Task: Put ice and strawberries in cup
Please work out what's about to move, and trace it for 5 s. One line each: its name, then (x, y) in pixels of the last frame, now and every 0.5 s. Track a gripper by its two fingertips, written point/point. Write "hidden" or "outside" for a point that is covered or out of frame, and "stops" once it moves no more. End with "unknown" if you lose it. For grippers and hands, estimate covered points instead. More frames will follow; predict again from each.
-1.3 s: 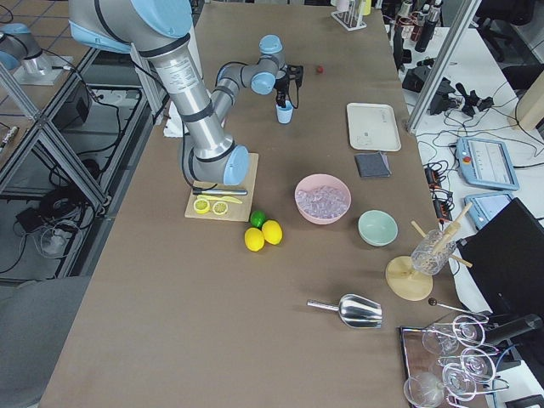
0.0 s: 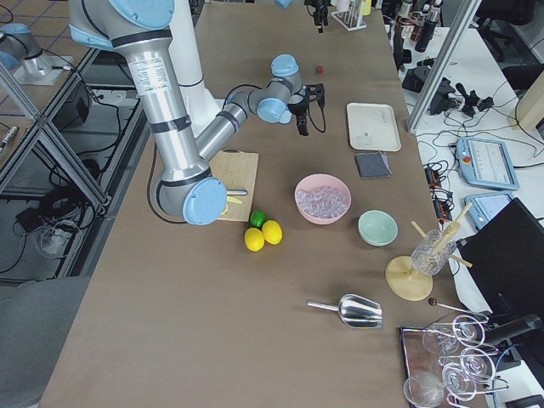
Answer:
robot's left gripper: (323, 29)/(319, 36) (316, 49)/(311, 58) (320, 60)/(316, 69) (321, 61)/(317, 70) (322, 61)/(318, 70) (321, 66)/(319, 69) (331, 55)/(330, 58) (337, 52)/(337, 54) (302, 89)/(301, 91) (290, 98)/(290, 100) (290, 97)/(289, 100)
robot's right gripper: (307, 118)/(308, 136) (314, 124)/(314, 143) (314, 128)/(315, 147) (315, 129)/(315, 148) (315, 130)/(315, 149) (314, 130)/(315, 149) (315, 127)/(316, 146) (315, 126)/(316, 145) stops

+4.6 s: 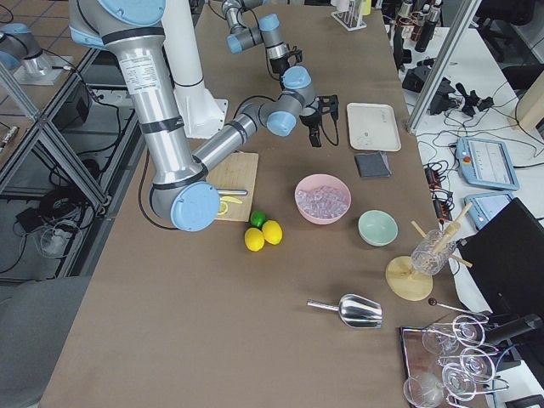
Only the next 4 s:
robot's left gripper: (290, 98)/(289, 100) (290, 94)/(289, 99) (313, 75)/(309, 83) (342, 52)/(336, 64) (344, 16)/(339, 26) outside outside outside outside
robot's right gripper: (319, 127)/(319, 146) (320, 127)/(320, 146) (324, 132)/(325, 152) (327, 161)/(329, 182) (319, 221)/(321, 247) (302, 261)/(303, 293) (310, 252)/(311, 283) (310, 248)/(312, 278) (310, 247)/(311, 278)

